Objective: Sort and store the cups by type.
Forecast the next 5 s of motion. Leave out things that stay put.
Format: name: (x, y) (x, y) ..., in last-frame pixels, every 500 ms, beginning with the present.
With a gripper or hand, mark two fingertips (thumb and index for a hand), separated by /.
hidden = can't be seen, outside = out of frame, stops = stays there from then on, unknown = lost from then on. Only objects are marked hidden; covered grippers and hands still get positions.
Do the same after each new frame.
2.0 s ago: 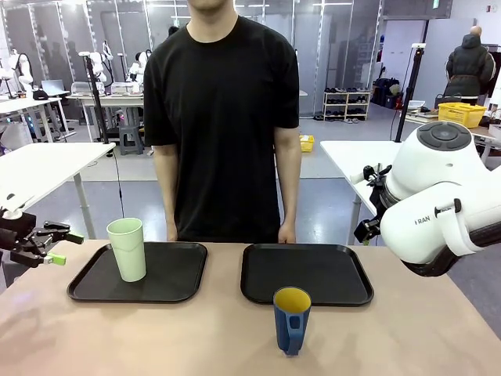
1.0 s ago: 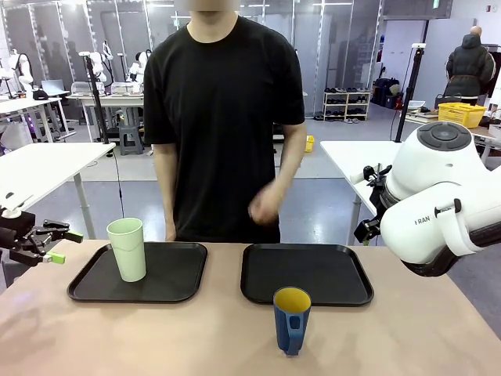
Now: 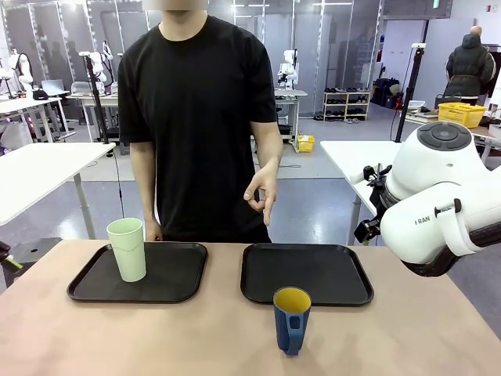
hand on the left: (160, 240)/(156, 250) (164, 242)/(160, 251) (171, 245)/(168, 254) (173, 247)/(170, 255) stops
hand on the right: (245, 197)/(267, 225) (244, 202)/(264, 229) (248, 207)/(266, 236) stops
robot's left gripper: outside/(18, 271) outside/(11, 278) stops
robot's right gripper: (396, 228)/(364, 241) (396, 228)/(364, 241) (394, 229)/(363, 242) (386, 249)/(378, 279) (386, 254)/(389, 288) (387, 253)/(390, 287) (357, 284)/(369, 318) (347, 298)/(358, 332) (339, 300)/(342, 335) (344, 296)/(350, 330) (346, 299)/(352, 333)

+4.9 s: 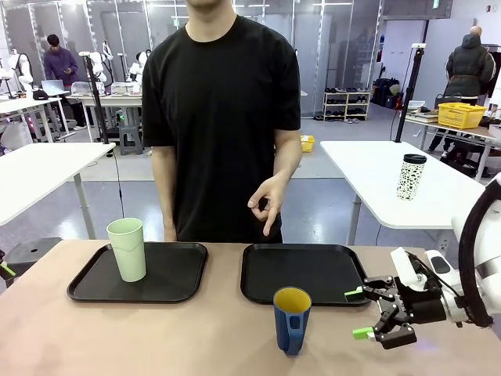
robot's right gripper: (346, 300)/(352, 333) (344, 299)/(351, 333) (330, 299)/(336, 332) (313, 299)/(319, 331) (303, 303)/(309, 333) (297, 306)/(304, 335) (294, 306)/(301, 335) (285, 305)/(291, 334) (279, 308)/(286, 337) (275, 310)/(282, 339) (271, 314)/(277, 337)

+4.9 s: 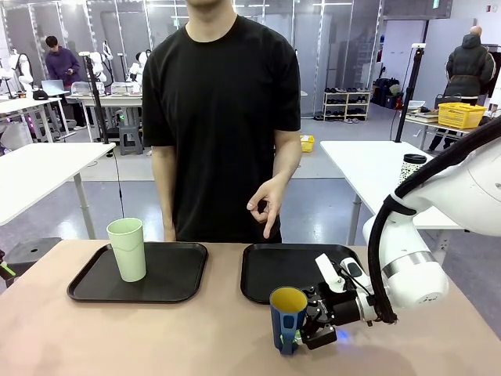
blue mug with yellow interior: (288, 320) (287, 317) (292, 291) (297, 279) (303, 268) (308, 250) (313, 227) (314, 231) (312, 237) (308, 246) (306, 253)
hand on the right: (248, 208)/(266, 238) (249, 209)/(262, 237) (277, 240)/(283, 247) stops
robot's right gripper: (272, 313)/(278, 338) (271, 312)/(277, 334) (275, 285)/(280, 309) (277, 280)/(282, 305) (279, 279)/(284, 304) (297, 238)/(300, 256) (297, 221)/(298, 237) (300, 225)/(302, 240) (297, 233)/(297, 247) (294, 242)/(292, 255) (294, 251)/(291, 263)

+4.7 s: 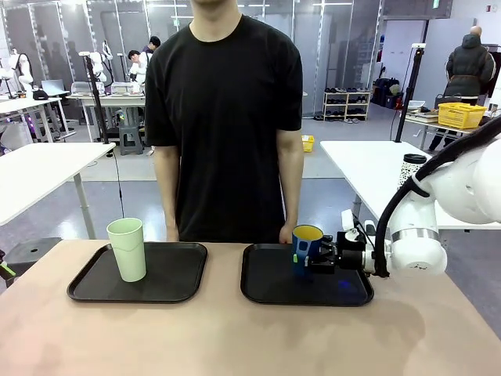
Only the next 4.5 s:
blue mug with yellow interior: (306, 250) (305, 255) (305, 259) stops
hand on the left: (178, 248)/(175, 256) (176, 248)/(173, 256) (175, 248)/(171, 256) (171, 247)/(168, 255) (166, 247)/(163, 255) (160, 247)/(157, 255) (155, 245)/(151, 255) (153, 244)/(149, 254) (158, 244)/(154, 254) (166, 245)/(162, 255)
hand on the right: (281, 241)/(287, 248) (279, 242)/(285, 248) (277, 242)/(283, 248) (273, 242)/(278, 248) (267, 242)/(273, 249) (261, 241)/(267, 248) (256, 241)/(262, 247) (254, 241)/(261, 245) (261, 241)/(267, 245) (271, 241)/(277, 244)
robot's right gripper: (294, 245)/(292, 258) (293, 254)/(290, 266) (296, 253)/(293, 268) (299, 254)/(295, 269) (299, 253)/(296, 269) (303, 249)/(299, 265) (310, 252)/(308, 268) (329, 254)/(327, 271) (367, 251)/(360, 268) (369, 252)/(362, 269)

